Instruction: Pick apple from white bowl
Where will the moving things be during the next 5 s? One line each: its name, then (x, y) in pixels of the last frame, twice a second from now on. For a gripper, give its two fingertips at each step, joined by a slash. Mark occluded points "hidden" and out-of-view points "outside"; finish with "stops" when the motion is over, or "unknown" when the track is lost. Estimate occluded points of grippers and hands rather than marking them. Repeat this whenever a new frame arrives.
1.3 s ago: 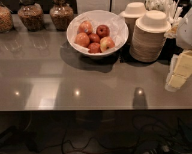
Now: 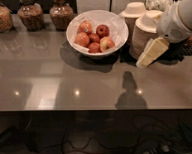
robot gripper with pale yellow fingers: (140, 67)/(138, 64) (128, 60)/(126, 57) (117, 53)/(115, 50) (107, 48)/(106, 45) (104, 47)/(104, 44) (103, 46)/(103, 43) (103, 45)/(103, 42) (101, 49)/(102, 45) (100, 51)/(101, 46) (101, 52)/(102, 47) (101, 53)/(102, 47)

